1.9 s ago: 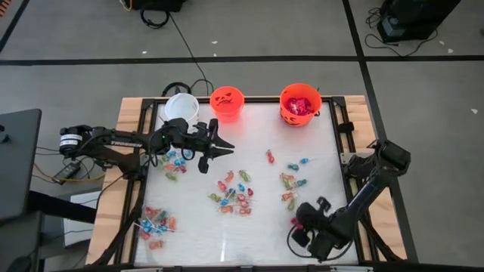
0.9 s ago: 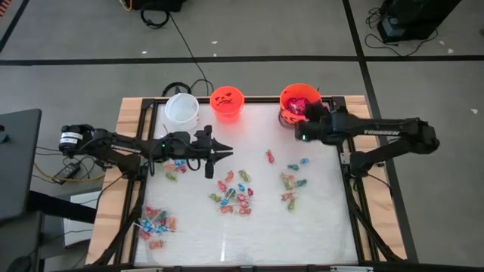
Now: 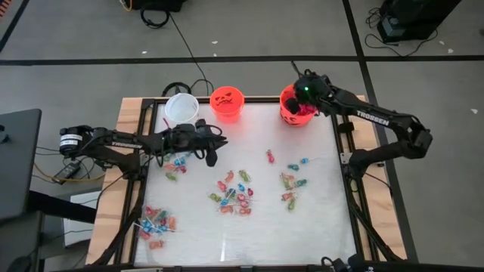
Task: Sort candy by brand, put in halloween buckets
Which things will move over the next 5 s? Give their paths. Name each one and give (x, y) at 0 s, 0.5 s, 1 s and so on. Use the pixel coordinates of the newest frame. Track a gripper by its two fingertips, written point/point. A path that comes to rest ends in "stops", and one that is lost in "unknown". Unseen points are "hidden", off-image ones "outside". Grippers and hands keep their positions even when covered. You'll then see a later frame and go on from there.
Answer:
robot's left gripper: (226, 138)/(228, 142) (222, 131)/(224, 134) (223, 131)/(224, 134) (225, 136)/(226, 139) (227, 134)/(228, 137) (228, 134)/(229, 138) (231, 131)/(232, 135) (228, 129)/(230, 135) (227, 134)/(229, 140) (228, 141)/(230, 148) (231, 144)/(233, 150)
robot's right gripper: (297, 91)/(301, 89) (274, 112)/(276, 107) (298, 160)/(299, 155) (303, 163)/(304, 158) (309, 161)/(312, 157) (308, 165)/(310, 161) (292, 159)/(292, 159) (283, 156)/(284, 154) (270, 151)/(271, 148) (287, 162)/(290, 158) (282, 160)/(285, 156)

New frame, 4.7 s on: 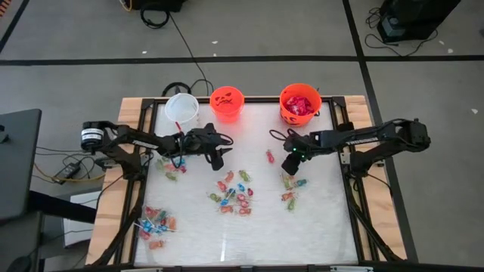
robot's left gripper: (231, 142)/(233, 149) (231, 144)/(233, 150) (231, 146)/(233, 152) (231, 147)/(232, 154) (218, 141)/(220, 147) (195, 141)/(199, 146) (190, 145)/(194, 150) (188, 149)/(191, 153) (200, 142)/(200, 143) (217, 110)/(217, 110) (228, 97)/(228, 98)
robot's right gripper: (286, 161)/(290, 156) (283, 161)/(287, 157) (268, 145)/(269, 145) (239, 113)/(239, 113) (218, 97)/(219, 96) (227, 97)/(231, 92) (228, 113)/(230, 108) (228, 114)/(231, 109) (230, 124)/(232, 118) (232, 124)/(234, 118) (249, 123)/(252, 117)

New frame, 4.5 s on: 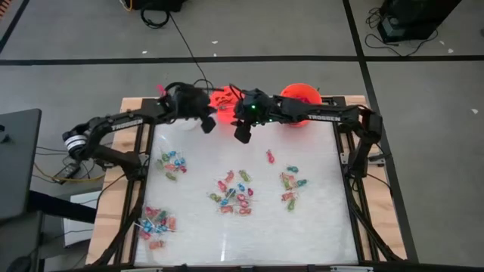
blue lollipop: (172, 154) (172, 154) (172, 154) hidden hidden hidden hidden hidden hidden hidden (226, 110)
robot's left gripper: (217, 110)/(217, 110) (228, 97)/(228, 98) (218, 100)/(221, 104) (194, 134)/(196, 137) (183, 148)/(186, 151) (177, 150)/(181, 154) (182, 152)/(182, 153) (199, 141)/(199, 141) (222, 111)/(222, 111) (224, 91)/(226, 92) (221, 104)/(224, 109)
robot's right gripper: (232, 124)/(234, 118) (249, 123)/(252, 117) (248, 129)/(250, 124) (246, 135)/(249, 130) (246, 139)/(248, 133) stops

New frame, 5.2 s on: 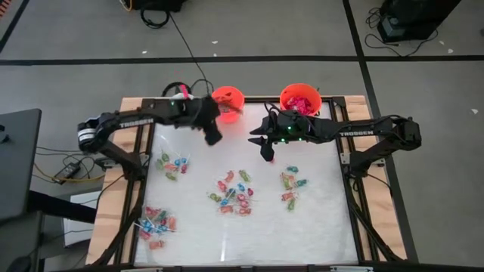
green lollipop: (165, 157) (165, 157) hidden hidden hidden hidden hidden hidden hidden hidden (222, 109)
robot's left gripper: (211, 121)/(214, 126) (184, 149)/(188, 154) (163, 153)/(171, 156) (162, 151)/(174, 154) (159, 150)/(170, 155) (161, 155)/(170, 160) (163, 154)/(167, 157) (189, 126)/(194, 129) (218, 97)/(223, 101) (218, 93)/(225, 99) (214, 113)/(220, 121)

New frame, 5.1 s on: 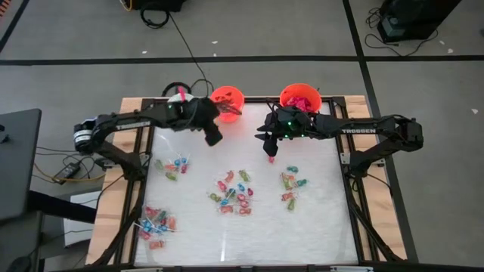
red lollipop: (184, 168) hidden hidden hidden hidden hidden (222, 98) hidden hidden (230, 106) (230, 106)
robot's left gripper: (212, 118)/(217, 126) (194, 150)/(200, 159) (182, 160)/(188, 168) (184, 166)/(188, 171) (191, 163)/(193, 166) (208, 124)/(210, 127) (224, 105)/(226, 107) (228, 105)/(230, 107) (220, 101)/(225, 106) (215, 104)/(220, 110) (201, 130)/(205, 136)

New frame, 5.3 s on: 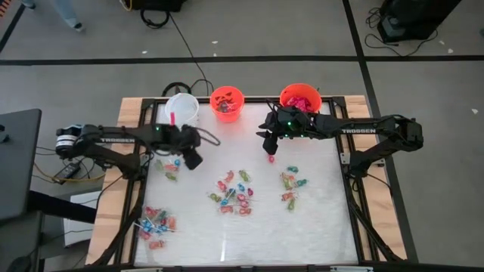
blue lollipop: (177, 162) hidden hidden hidden (202, 132) (209, 119) (221, 102) (226, 103) stops
robot's left gripper: (189, 146)/(193, 152) (174, 161)/(179, 166) (177, 163)/(180, 165) (187, 156)/(188, 158) (200, 138)/(201, 139) (211, 123)/(211, 124) (222, 104)/(222, 104) (218, 96)/(223, 101) (210, 126)/(213, 134) (191, 155)/(195, 162) (187, 160)/(190, 165)

